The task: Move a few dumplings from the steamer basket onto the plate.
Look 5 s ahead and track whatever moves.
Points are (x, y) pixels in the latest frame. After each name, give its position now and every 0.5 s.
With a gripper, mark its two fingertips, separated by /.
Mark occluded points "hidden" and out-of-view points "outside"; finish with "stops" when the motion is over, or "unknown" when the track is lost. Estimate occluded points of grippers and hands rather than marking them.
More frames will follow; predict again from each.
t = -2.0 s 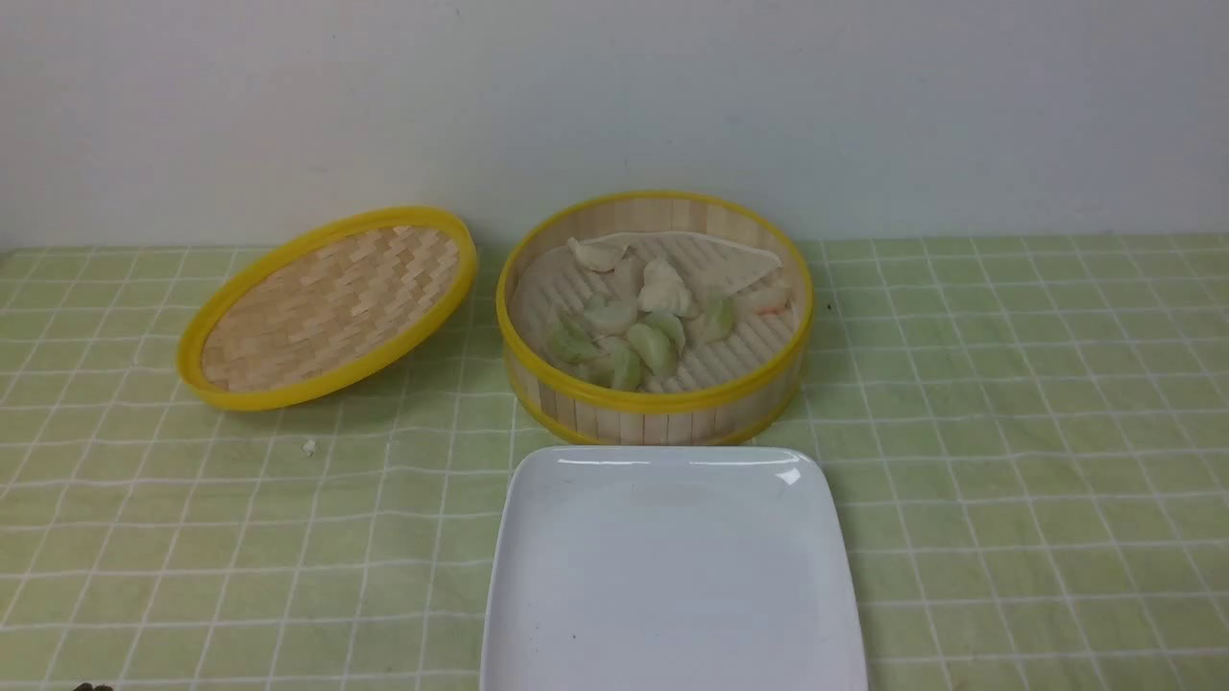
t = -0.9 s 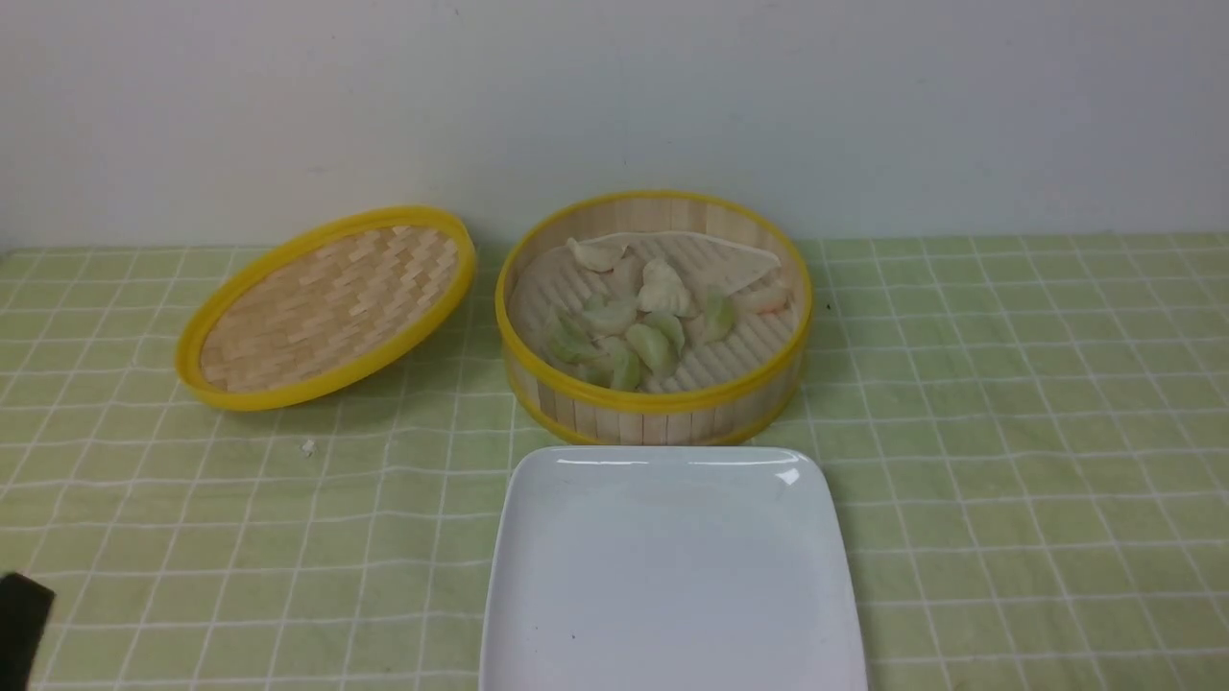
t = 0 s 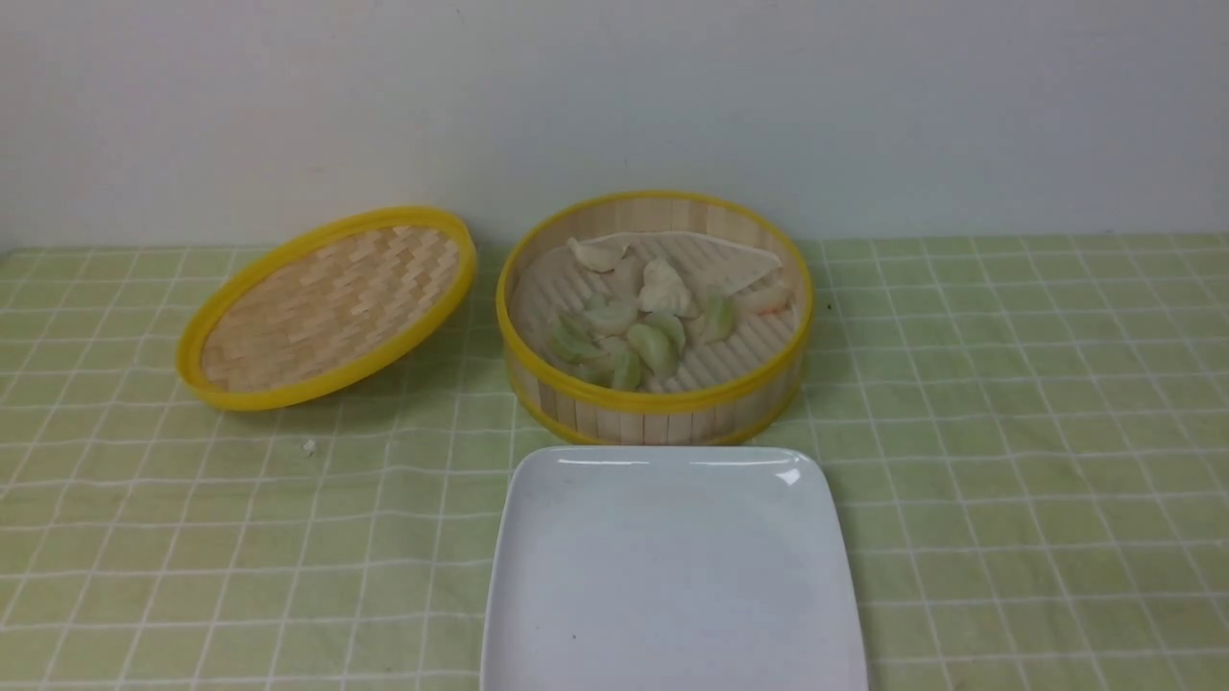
pale green dumpling: (572, 345) (572, 345) (572, 345) (572, 345) (572, 345) (568, 347) (555, 284) (557, 283) (592, 440) (614, 591) (572, 588)
robot's left gripper: outside (245, 405)/(245, 405) (445, 275)/(445, 275) (533, 275)/(556, 287) (542, 292)/(594, 314) (553, 320)/(583, 332) (554, 261)/(562, 264) (562, 186)/(571, 190) (598, 377)/(607, 381) (619, 540)/(634, 546) (613, 456)/(641, 469)
robot's right gripper: outside outside outside outside outside outside outside outside outside outside (1227, 414)/outside

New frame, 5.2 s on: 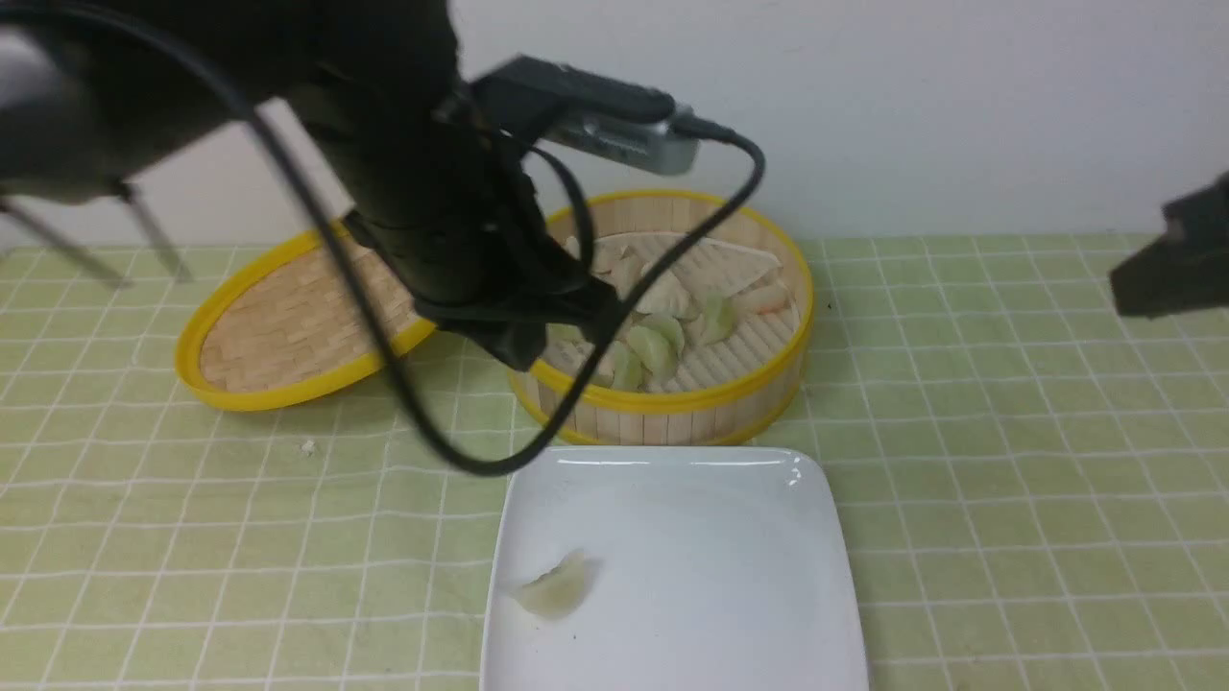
pale green dumpling: (716, 317) (716, 317) hidden hidden (741, 138) (731, 321) (720, 503) (693, 555) stops
robot's left gripper: (533, 357)/(534, 358) (223, 457)/(223, 457) (82, 559)/(82, 559) (73, 595)/(73, 595) (73, 599)/(73, 599) (81, 575)/(81, 575) (86, 547)/(86, 547) (79, 455)/(79, 455) (86, 401)/(86, 401) (86, 457)/(86, 457) outside
robot's right gripper: (1128, 296)/(1130, 296) (833, 242)/(858, 237) (707, 290)/(760, 283) (724, 326)/(730, 325) (780, 144)/(781, 143) (803, 476)/(804, 476) (722, 532)/(760, 521) (1001, 185)/(1003, 184) outside outside outside

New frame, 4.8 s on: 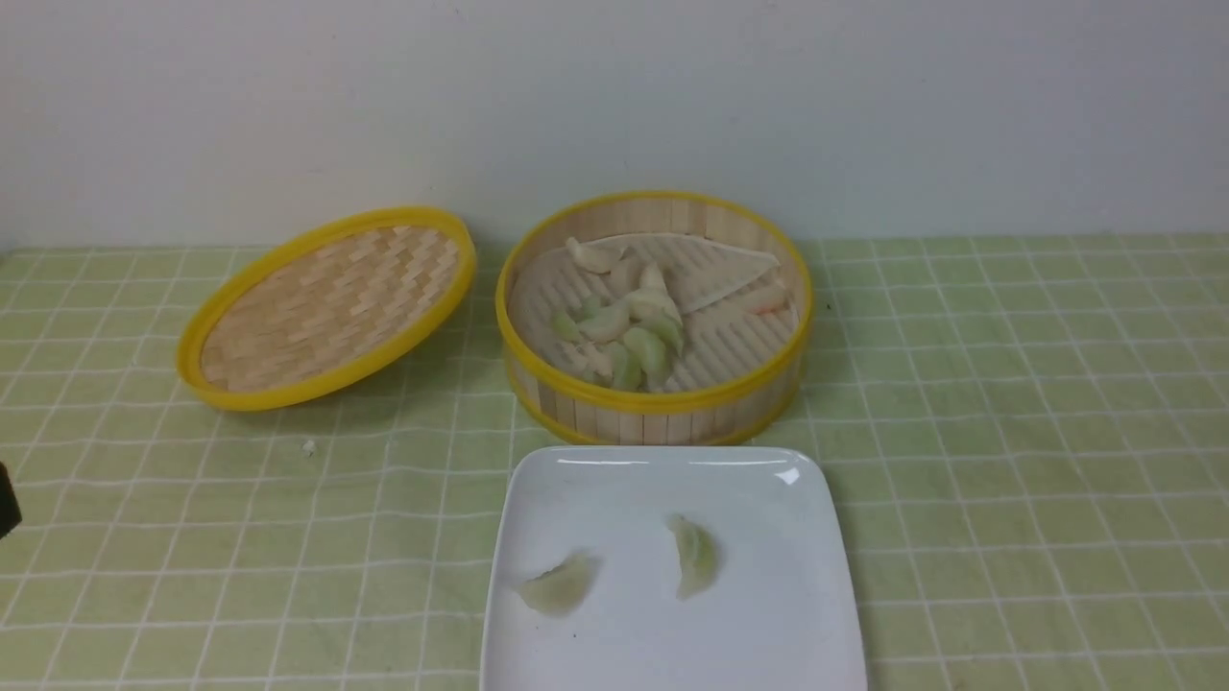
robot's left gripper: (10, 492)/(10, 492) outside (51, 650)/(51, 650) outside stops

